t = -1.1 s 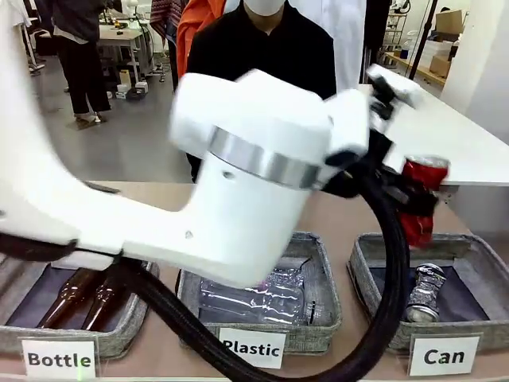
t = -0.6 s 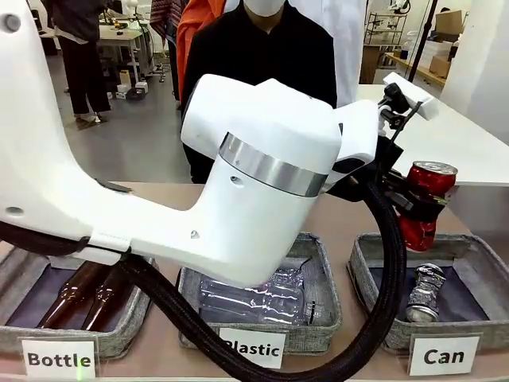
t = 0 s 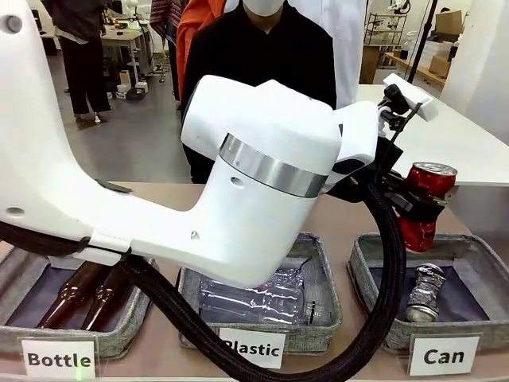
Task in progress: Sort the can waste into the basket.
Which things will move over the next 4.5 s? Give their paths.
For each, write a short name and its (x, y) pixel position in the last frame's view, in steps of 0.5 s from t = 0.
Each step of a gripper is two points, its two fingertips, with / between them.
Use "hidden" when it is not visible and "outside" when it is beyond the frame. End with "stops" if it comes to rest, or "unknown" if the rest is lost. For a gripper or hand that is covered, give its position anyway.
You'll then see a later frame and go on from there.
crushed red can: (424, 207) (391, 249) (429, 236) (437, 236) (438, 255) (425, 275) (406, 289) (402, 291) stops
crushed silver and black can: (425, 293) (425, 293) (425, 293) (425, 293) (430, 296) (435, 297) (437, 295) stops
robot's left gripper: (444, 207)/(432, 197) (409, 255)/(401, 244) (448, 243)/(440, 234) (455, 247)/(447, 238) (460, 247)/(443, 229) (464, 235)/(435, 204) (357, 192)/(333, 174) (179, 154)/(163, 160) (76, 148)/(70, 179) (30, 140)/(32, 178)
robot's right gripper: outside outside outside outside outside outside outside (479, 234)/(466, 210) (420, 196)/(418, 154) (449, 186)/(449, 141)

